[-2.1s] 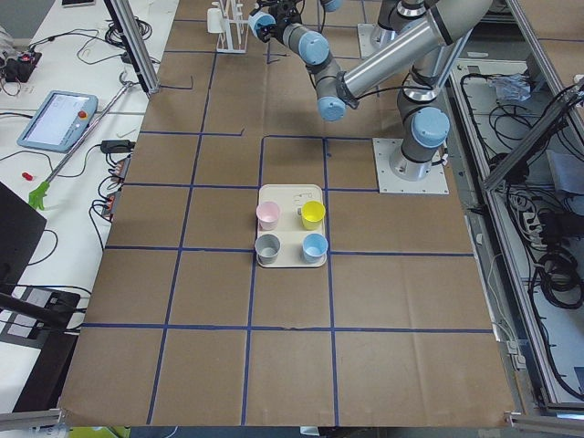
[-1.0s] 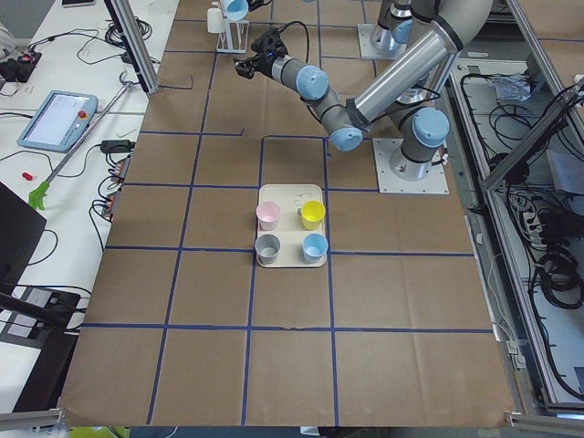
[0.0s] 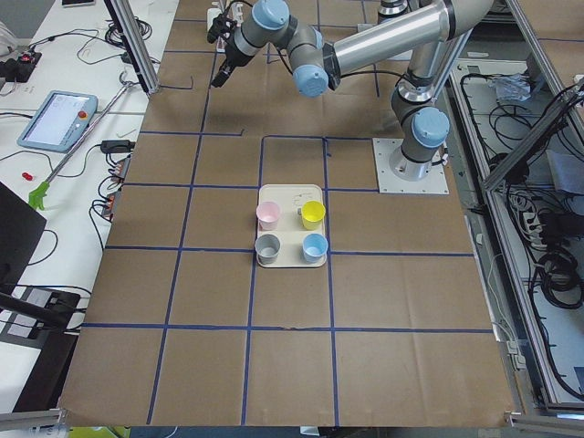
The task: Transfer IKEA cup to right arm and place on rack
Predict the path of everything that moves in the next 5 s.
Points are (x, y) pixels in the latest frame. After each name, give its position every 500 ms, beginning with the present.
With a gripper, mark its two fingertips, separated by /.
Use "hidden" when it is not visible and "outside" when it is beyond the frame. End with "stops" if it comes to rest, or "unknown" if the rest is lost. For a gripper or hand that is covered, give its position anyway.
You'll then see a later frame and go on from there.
robot's left gripper: (215, 86)/(226, 66) (251, 78)/(257, 59) (285, 74)/(287, 55) (286, 74)/(287, 56) (278, 75)/(280, 56) (277, 76)/(279, 57) (276, 77)/(278, 59) stops
robot's right gripper: outside outside outside outside outside outside outside outside outside outside (248, 3)/outside

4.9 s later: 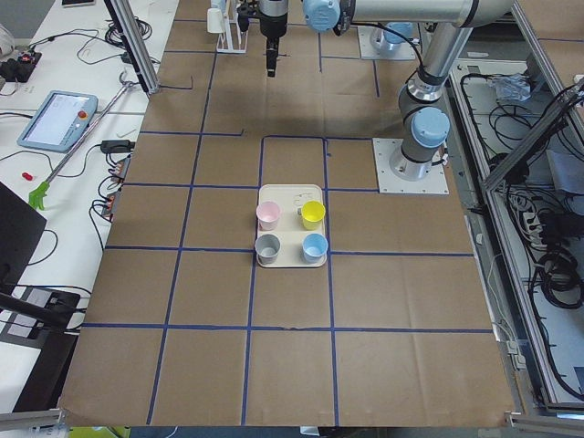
robot's right gripper: (242, 1)/outside outside outside outside outside stops

